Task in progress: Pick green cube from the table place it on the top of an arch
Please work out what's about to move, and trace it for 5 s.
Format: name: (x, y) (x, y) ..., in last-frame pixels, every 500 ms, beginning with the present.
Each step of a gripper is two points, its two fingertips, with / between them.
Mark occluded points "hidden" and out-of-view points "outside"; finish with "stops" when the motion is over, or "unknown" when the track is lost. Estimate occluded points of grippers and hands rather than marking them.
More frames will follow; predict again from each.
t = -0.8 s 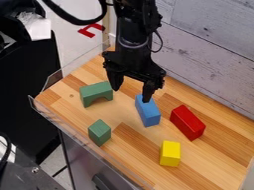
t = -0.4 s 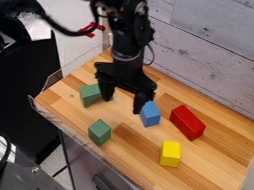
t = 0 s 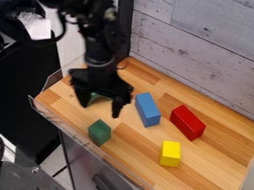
green cube: (100, 132) (100, 132) (100, 132) (99, 133) (99, 133) (98, 130) (107, 106) (108, 85) (106, 75) (100, 79) (94, 84)
black robot gripper: (85, 107)/(115, 118) (86, 120)/(115, 129) (92, 128)/(119, 138) (89, 131)/(114, 140) (86, 132)/(112, 142) (87, 129)/(111, 138) (97, 104)/(120, 112) (99, 85)/(121, 92) (97, 76)/(118, 82) (91, 80)/(112, 86) (85, 85)/(106, 90)

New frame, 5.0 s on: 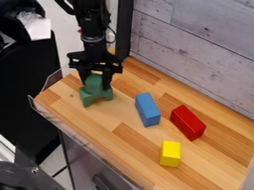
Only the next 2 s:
black robot gripper: (85, 85)/(106, 90) (80, 75)/(107, 79) (76, 65)/(108, 69) (81, 66)/(113, 71) (91, 73)/(123, 82)

